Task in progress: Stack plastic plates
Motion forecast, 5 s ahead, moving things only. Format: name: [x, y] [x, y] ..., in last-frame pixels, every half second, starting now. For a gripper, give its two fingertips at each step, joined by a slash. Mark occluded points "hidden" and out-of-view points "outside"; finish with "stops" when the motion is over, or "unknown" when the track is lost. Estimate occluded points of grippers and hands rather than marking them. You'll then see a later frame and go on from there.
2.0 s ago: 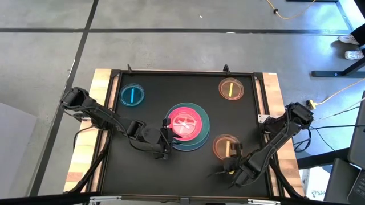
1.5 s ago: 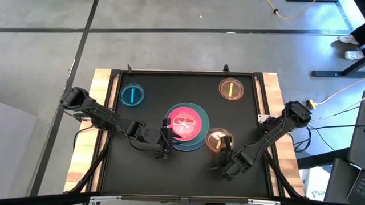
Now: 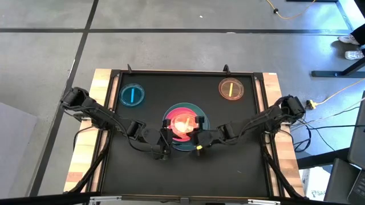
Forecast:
translucent orange plate: [231, 89] [231, 89] [231, 89] [231, 89] [231, 89] [231, 89] [220, 93] [200, 103] [187, 118] [184, 123] [183, 123]
left gripper: [181, 138]/[180, 143] [181, 138]/[180, 143] [181, 138]/[180, 143] [181, 138]/[180, 143] [181, 138]/[180, 143] [181, 138]/[180, 143] [181, 138]/[180, 143] [181, 138]/[180, 143] [181, 138]/[180, 143] [180, 137]/[179, 142] [174, 130]/[174, 137]
right gripper: [186, 134]/[187, 136] [190, 130]/[191, 134] [194, 125]/[195, 133] [217, 109]/[218, 116] [226, 95]/[223, 101] [229, 93]/[226, 97] [219, 100]/[219, 102] [201, 112]/[201, 113] [193, 126]/[193, 128] [191, 130]/[191, 133] [196, 131]/[196, 137]

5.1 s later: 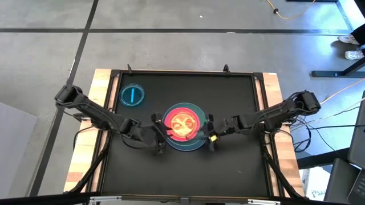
translucent blue plate: [132, 95] [132, 95] [132, 95] [132, 94] [132, 94] [136, 94] [144, 95] [167, 107] [181, 120] [183, 123] [182, 124]
left gripper: [173, 129]/[173, 136] [159, 115]/[161, 121] [146, 101]/[149, 106] [138, 96]/[142, 101] [137, 98]/[139, 102] [141, 100]/[142, 102] [147, 102]/[148, 104] [165, 114]/[166, 116] [176, 128]/[177, 130] [178, 131]/[179, 133] [179, 128]/[178, 134]
right gripper: [197, 131]/[197, 138] [201, 135]/[202, 142] [204, 140]/[206, 147] [206, 142]/[208, 149] [206, 142]/[208, 149] [206, 142]/[208, 148] [206, 141]/[208, 148] stops

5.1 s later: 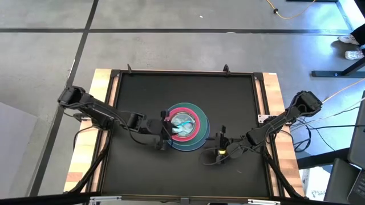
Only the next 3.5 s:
left gripper: [179, 128]/[177, 134] [165, 113]/[165, 118] [155, 112]/[155, 115] [145, 111]/[144, 112] stops
right gripper: [206, 138]/[208, 146] [216, 122]/[216, 129] [222, 119]/[222, 123] [229, 115]/[229, 117] [230, 119]/[230, 121] stops

